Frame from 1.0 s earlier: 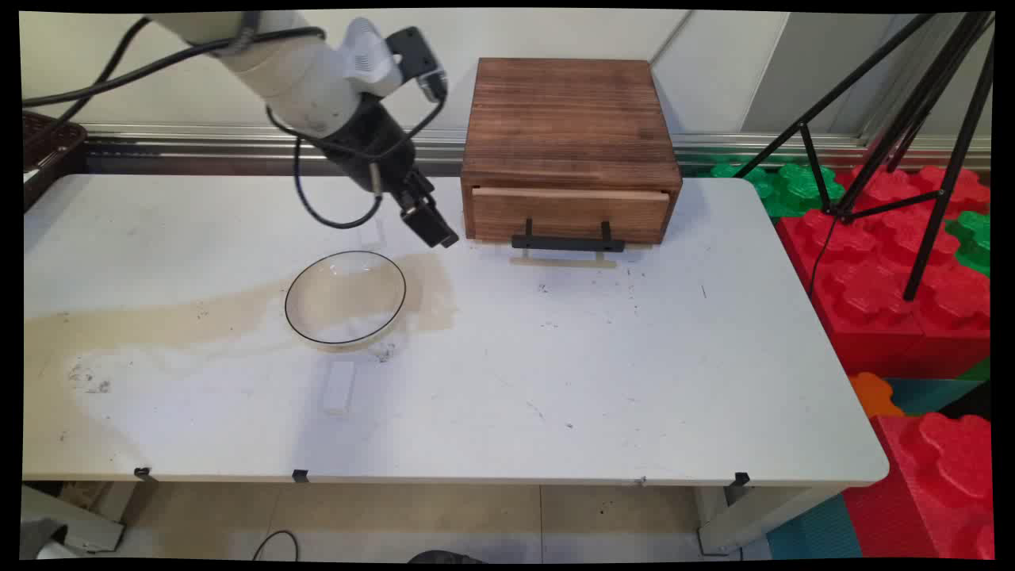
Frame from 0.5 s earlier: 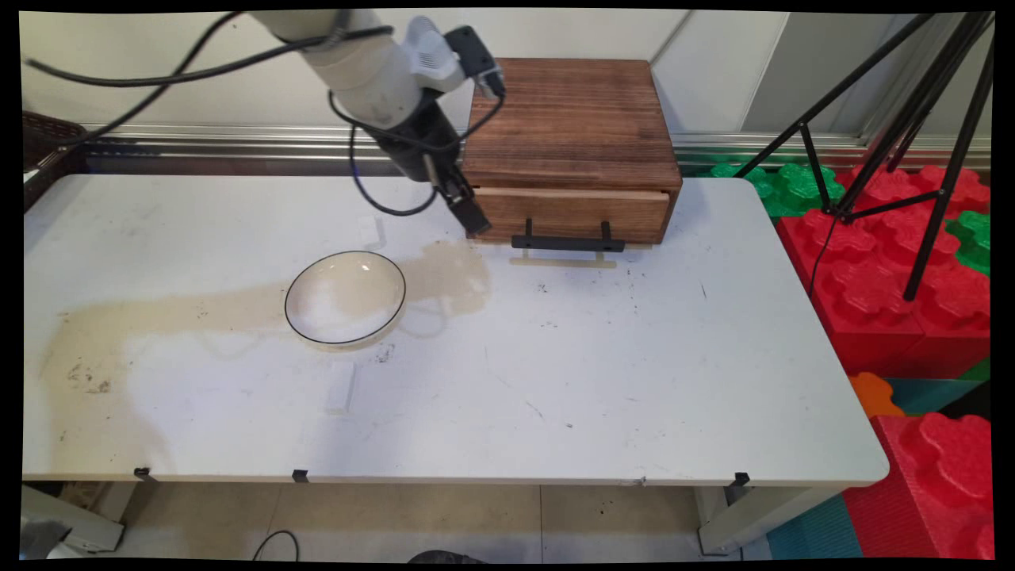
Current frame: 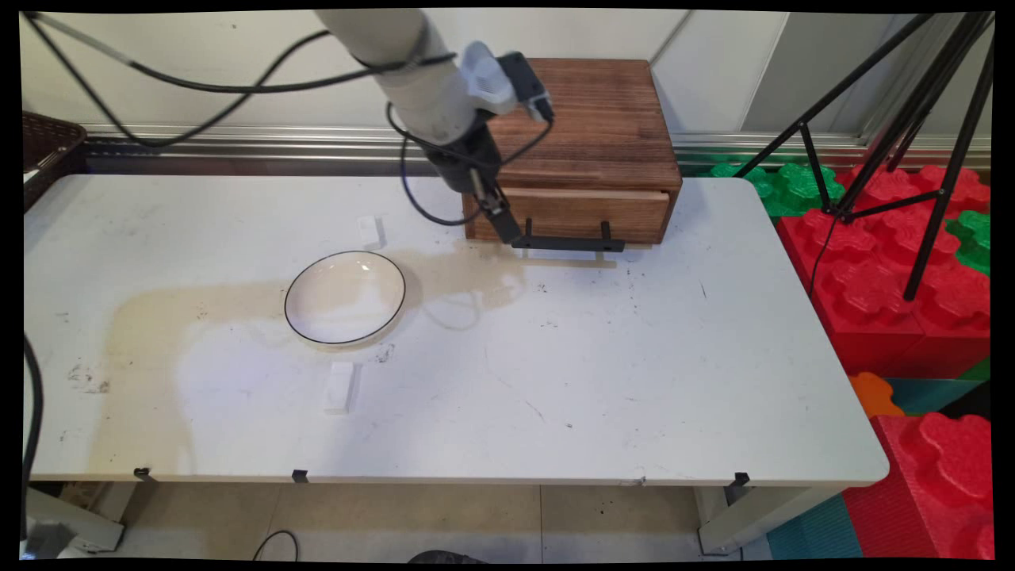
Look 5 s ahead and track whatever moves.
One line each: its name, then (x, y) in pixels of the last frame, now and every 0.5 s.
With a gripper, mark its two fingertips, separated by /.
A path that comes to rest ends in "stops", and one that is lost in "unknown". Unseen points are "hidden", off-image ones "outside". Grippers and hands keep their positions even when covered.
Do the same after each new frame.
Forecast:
wooden drawer with black handle: (569, 216) (569, 216) (569, 216) (569, 216) (569, 219) (570, 225) (571, 234) (572, 244) (573, 253) (574, 264) (575, 275)
black robot gripper: (514, 239)/(504, 230) (550, 254)/(537, 236) (571, 263)/(558, 238) (579, 278)/(565, 245) (580, 287)/(566, 248) (581, 301)/(566, 259) (583, 322)/(567, 276) (588, 345)/(570, 296) (594, 368)/(574, 316) (599, 395)/(577, 339) (601, 420)/(577, 360)

